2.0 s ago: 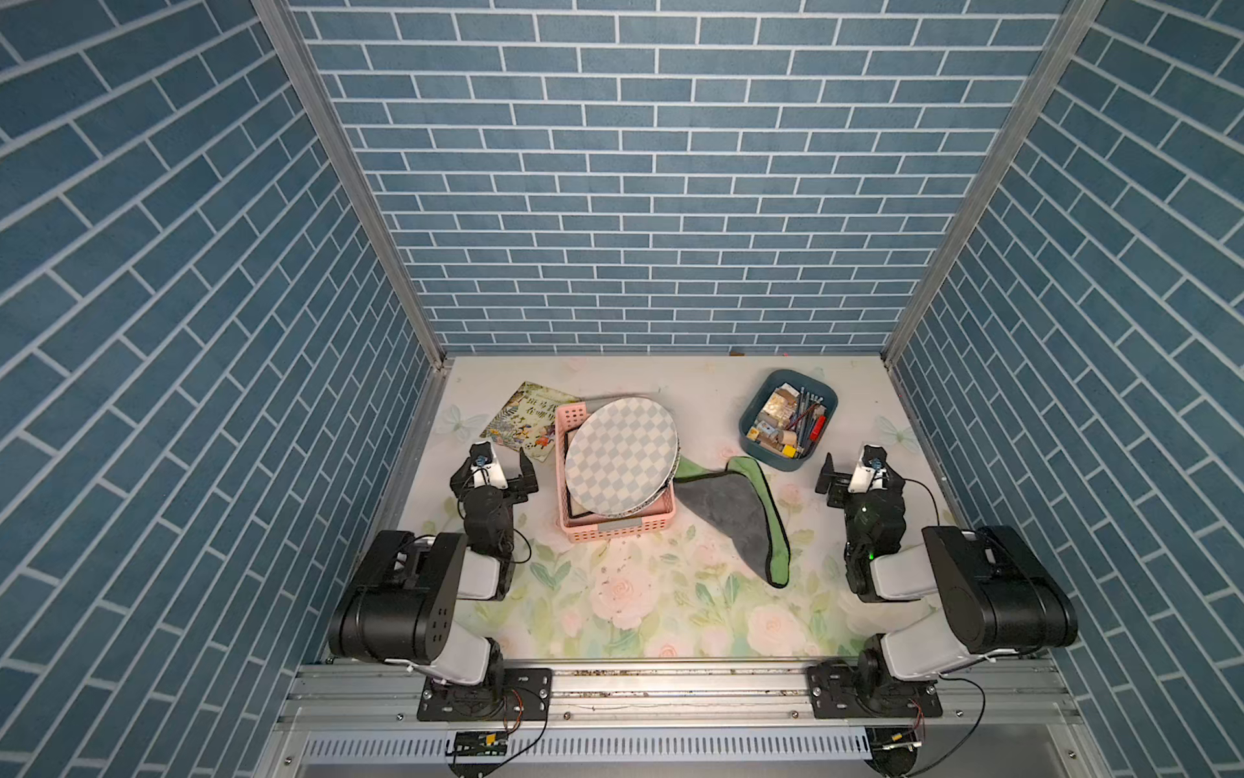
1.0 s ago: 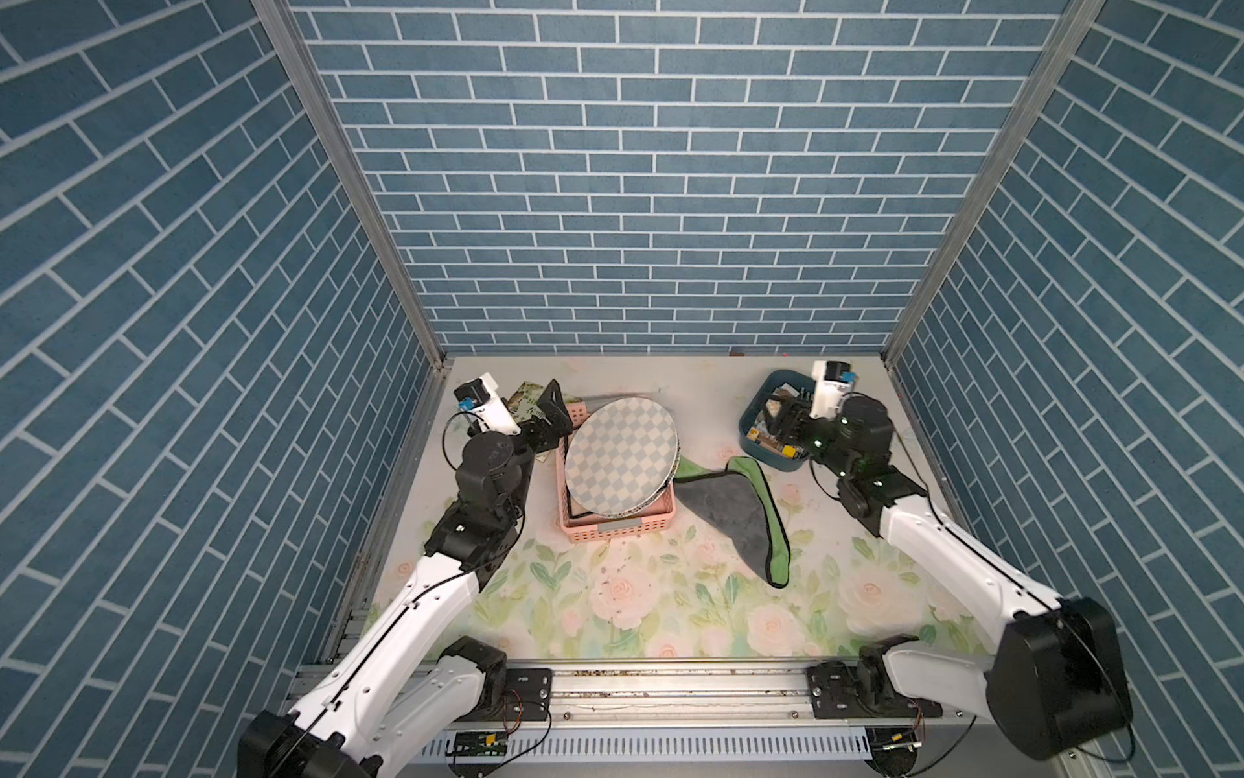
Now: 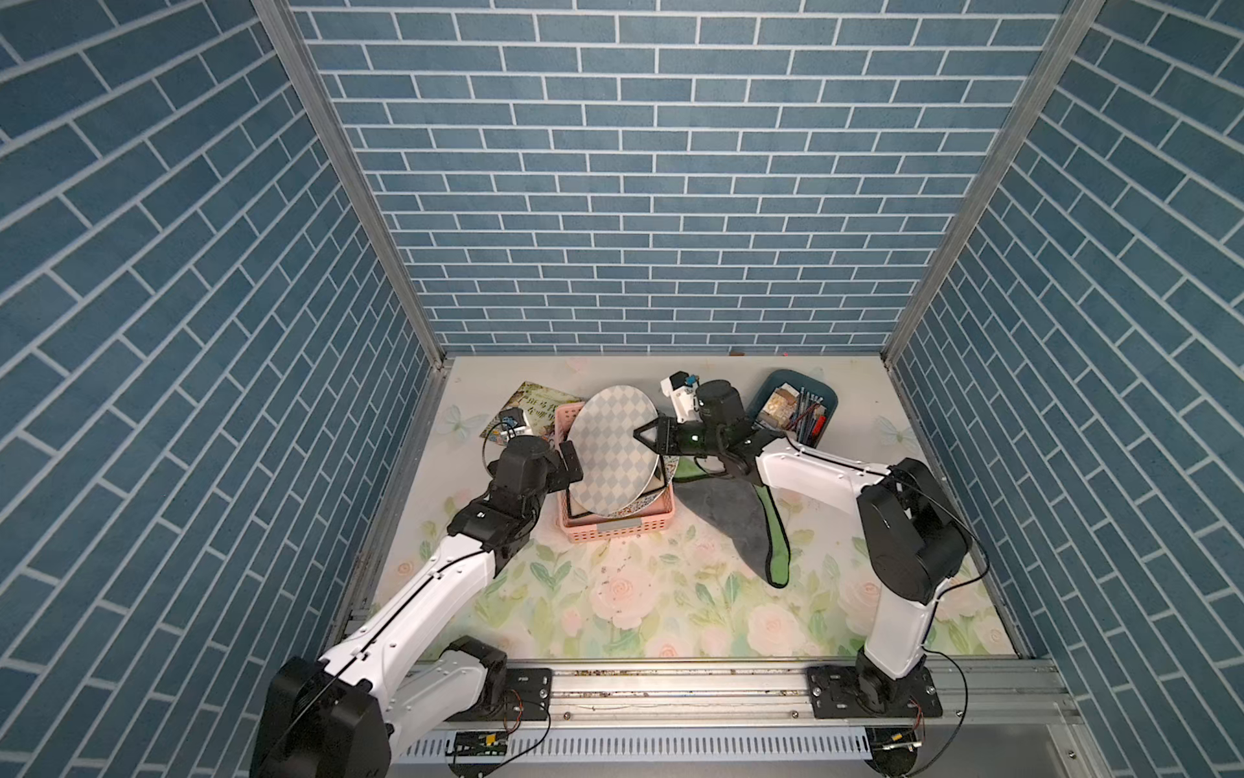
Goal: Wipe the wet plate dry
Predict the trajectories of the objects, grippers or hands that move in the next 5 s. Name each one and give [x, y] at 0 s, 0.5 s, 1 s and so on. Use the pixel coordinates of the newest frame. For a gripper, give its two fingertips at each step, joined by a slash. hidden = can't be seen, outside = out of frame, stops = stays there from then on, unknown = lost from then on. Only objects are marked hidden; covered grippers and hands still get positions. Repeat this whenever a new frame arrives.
round checkered plate: [614, 449] [678, 387] [830, 387] [828, 390] [757, 398] [716, 387] [711, 375] [692, 399] [688, 408] [706, 386] [690, 396]
green and grey cloth: [741, 510] [741, 510] [741, 510] [724, 510] [710, 394] [708, 421] [671, 394] [665, 385] [692, 389] [717, 406] [671, 392]
robot's left gripper: [523, 457]/[571, 445] [583, 446]/[634, 445] [715, 484]/[761, 501] [732, 503]/[733, 503] [683, 360]/[687, 360] [729, 432]/[733, 432] [644, 393]/[647, 392] [661, 368]/[665, 368] [713, 372]/[717, 373] [742, 420]/[746, 422] [646, 380]/[649, 379]
robot's right gripper: [633, 434]/[641, 435] [703, 383]/[706, 384] [851, 396]/[854, 398] [859, 399]/[862, 402] [755, 417]/[756, 418] [748, 395]/[749, 397] [737, 385]/[738, 385] [716, 407]/[718, 407] [705, 422]/[707, 422] [742, 390]/[744, 390] [723, 398]/[725, 398]

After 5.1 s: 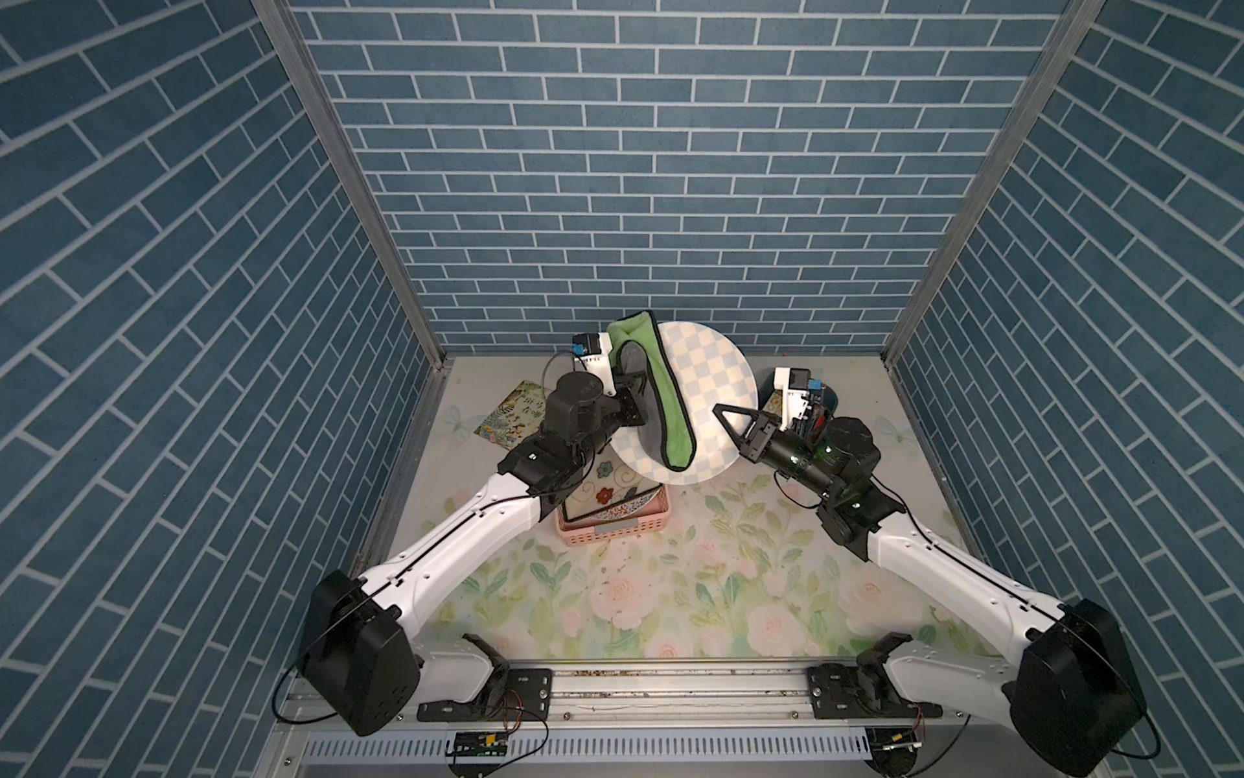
round checkered plate: [682, 403] [680, 388] [678, 373] [676, 358] [740, 296] [735, 306] [697, 341] [740, 322] [658, 363] [632, 389] [646, 379]
green and grey cloth: [653, 385] [654, 380] [656, 375] [657, 370] [686, 352] [676, 321] [642, 324] [615, 376] [641, 375] stops
robot's left gripper: [644, 375]/[647, 375] [705, 390]/[708, 390] [635, 354]/[634, 354] [686, 338]/[683, 338] [670, 284]/[666, 284] [685, 296]/[681, 296] [650, 302]/[647, 302] [584, 324]/[585, 326] [633, 345]/[636, 346] [617, 358]/[621, 358] [666, 336]/[669, 336]
robot's right gripper: [713, 407]/[715, 407] [729, 400]/[730, 401] [796, 352]/[794, 351] [733, 363]/[729, 361] [767, 353]/[763, 350] [783, 313]/[780, 311] [743, 331]/[739, 329] [782, 346]/[780, 347] [689, 379]/[689, 379] [677, 390]/[677, 390] [665, 395]/[666, 395]

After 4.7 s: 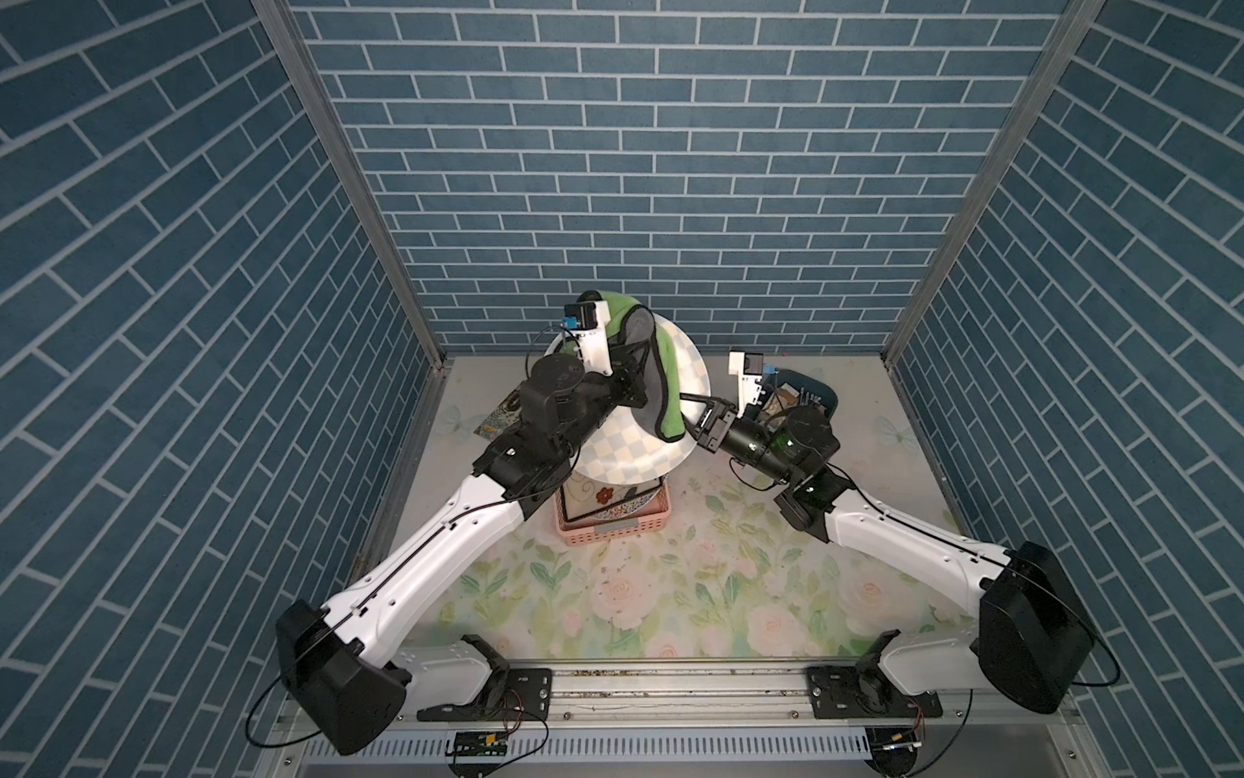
round checkered plate: [628, 397] [655, 370] [662, 365] [683, 360] [739, 320] [706, 325] [702, 306] [704, 305] [702, 309] [694, 306] [712, 278]
green and grey cloth: [640, 360] [653, 378] [643, 379] [608, 362] [609, 361] [608, 335] [611, 334] [623, 319] [636, 300] [653, 324] [665, 375]
robot's left gripper: [644, 344]/[647, 344] [697, 361]/[700, 363] [665, 385]/[669, 386] [667, 354]/[670, 355] [588, 334]/[589, 333] [610, 305]/[607, 305] [598, 310]/[594, 310] [668, 309]/[664, 310] [633, 267]/[628, 268] [652, 282]/[648, 282] [693, 329]/[691, 329]
robot's right gripper: [665, 395]/[666, 395] [682, 382]/[684, 382] [689, 371]/[691, 371] [688, 388]/[689, 388] [815, 330]/[813, 329] [745, 343]/[742, 343] [759, 309]/[755, 308] [733, 310]/[728, 307] [732, 343]/[728, 340] [740, 337]/[737, 334] [739, 305]/[735, 301]

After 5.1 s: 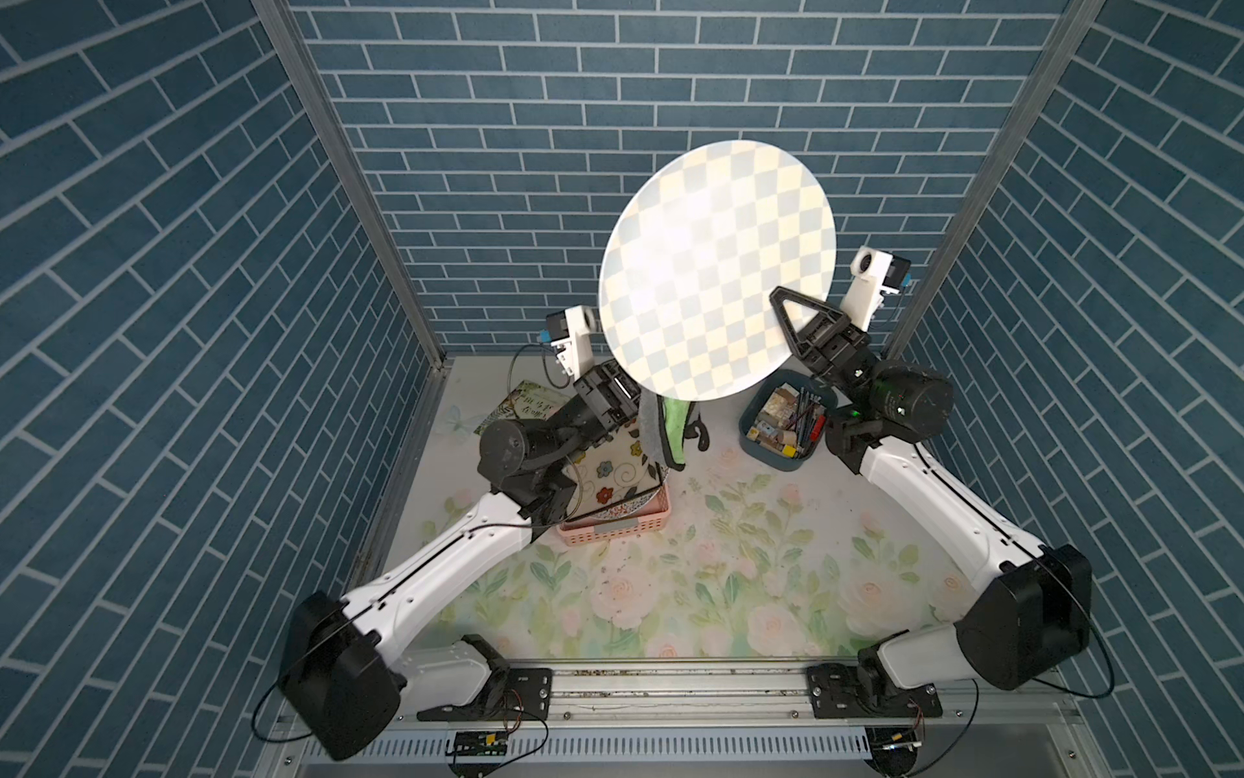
round checkered plate: [717, 270] [683, 322] [654, 368] [702, 348] [760, 401] [743, 481] [735, 526] stops
green and grey cloth: [669, 389] [654, 356] [642, 329] [682, 387] [625, 389] [602, 388] [586, 386] [580, 387] [577, 393] [579, 400] [581, 412]
robot's left gripper: [677, 347]/[675, 348] [639, 333]/[642, 333] [681, 309]/[685, 310] [708, 366]/[711, 367] [607, 350]/[610, 350] [593, 361]/[597, 361] [592, 361]/[595, 361] [580, 360]/[583, 360] [578, 368]/[582, 368] [580, 374]/[583, 374] [581, 386]/[584, 385]
robot's right gripper: [773, 290]/[769, 287] [735, 321]/[735, 320] [693, 369]/[694, 369] [736, 356]/[738, 356] [803, 417]/[804, 418] [777, 490]/[778, 492] [761, 532]/[774, 545] [776, 448]/[804, 462] [646, 428]/[660, 429] [625, 442]/[644, 441] [658, 436]/[660, 437]

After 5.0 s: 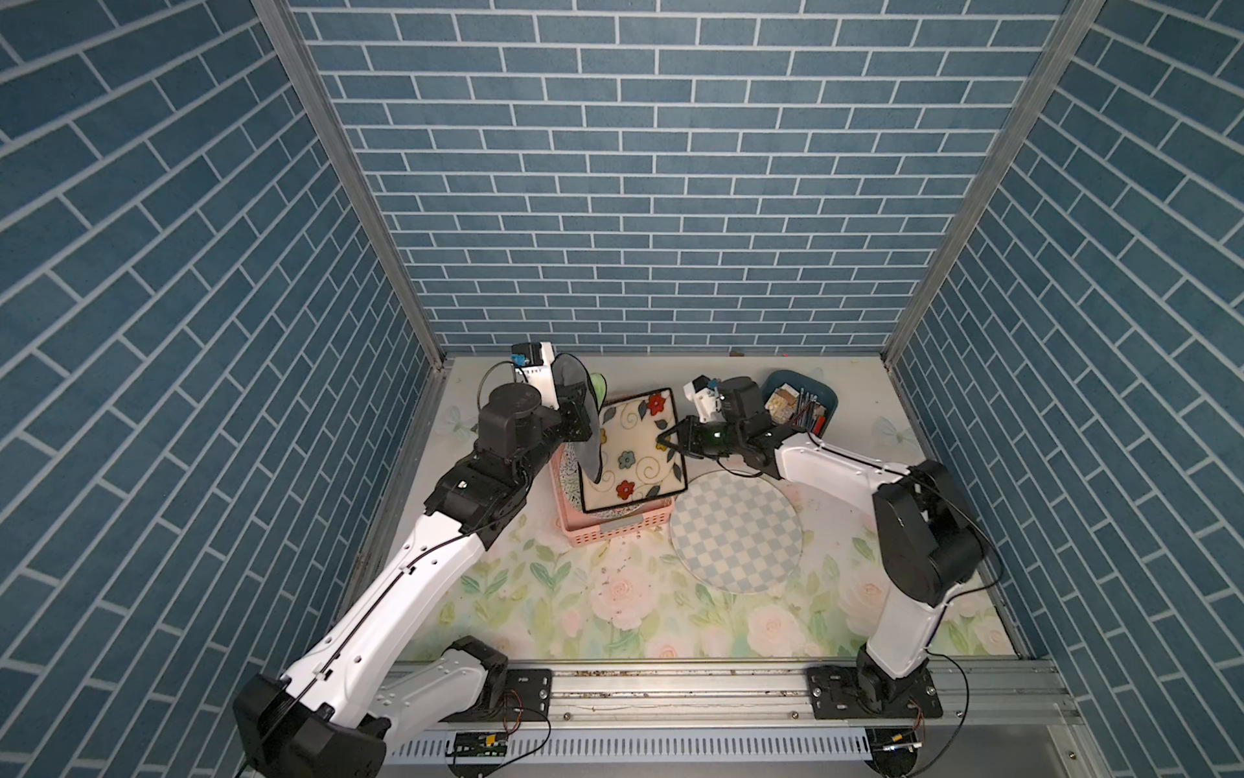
green and grey cloth: [581, 412] [614, 438] [620, 412] [636, 385] [640, 391] [615, 361] [628, 335] [642, 323] [643, 318] [640, 314] [650, 388]
square floral plate: [630, 451] [630, 397] [643, 379] [620, 416] [645, 416] [708, 365] [696, 347] [684, 338] [708, 316] [694, 324] [726, 283]
robot's left gripper: [581, 386]/[584, 385] [629, 417]/[632, 417] [635, 395]/[638, 394] [650, 366]/[653, 366] [687, 385]/[690, 385] [579, 317]/[580, 316] [623, 295]/[621, 294] [679, 321]/[676, 320] [623, 276]/[619, 277] [635, 269]/[631, 269] [668, 368]/[666, 367]
robot's right gripper: [658, 436]/[660, 437] [662, 396]/[663, 397] [673, 383]/[675, 385] [653, 414]/[655, 415] [675, 419]/[677, 421] [793, 342]/[792, 342] [743, 348]/[740, 347] [759, 283]/[756, 281] [728, 309]/[725, 307] [725, 348]/[722, 347] [777, 278]/[774, 277]

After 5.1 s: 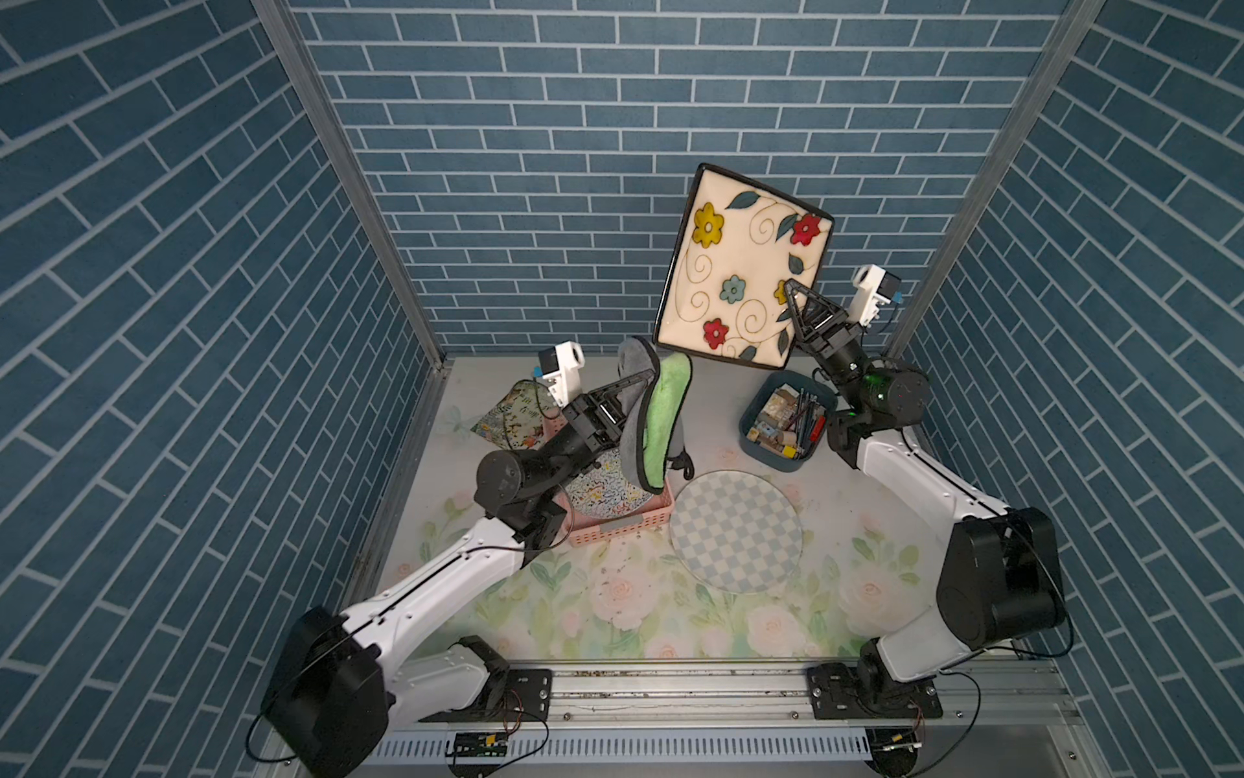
green and grey cloth: [655, 410] [643, 373] [654, 381] [619, 368] [643, 366] [669, 372] [633, 367] [625, 327] [654, 351] [608, 307] [627, 334]
square floral plate: [741, 268] [679, 330] [667, 352] [656, 368] [655, 391] [663, 398] [714, 354] [713, 336] [680, 316] [683, 317] [728, 296]
robot's left gripper: [657, 374]/[655, 374] [646, 336]/[650, 335] [697, 379]/[700, 379] [633, 345]/[636, 344] [681, 341]/[684, 341] [705, 350]/[708, 350] [684, 380]/[687, 380] [615, 289]/[613, 289] [661, 295]/[658, 295] [612, 267]/[608, 268] [665, 306]/[661, 305]
robot's right gripper: [787, 281]/[784, 281] [724, 327]/[725, 328] [715, 342]/[717, 343] [701, 356]/[703, 357] [694, 378]/[695, 379] [704, 386]/[706, 387] [765, 353]/[766, 354] [797, 303]/[795, 301] [719, 308]/[716, 306] [747, 324]/[745, 323] [764, 280]/[761, 279]

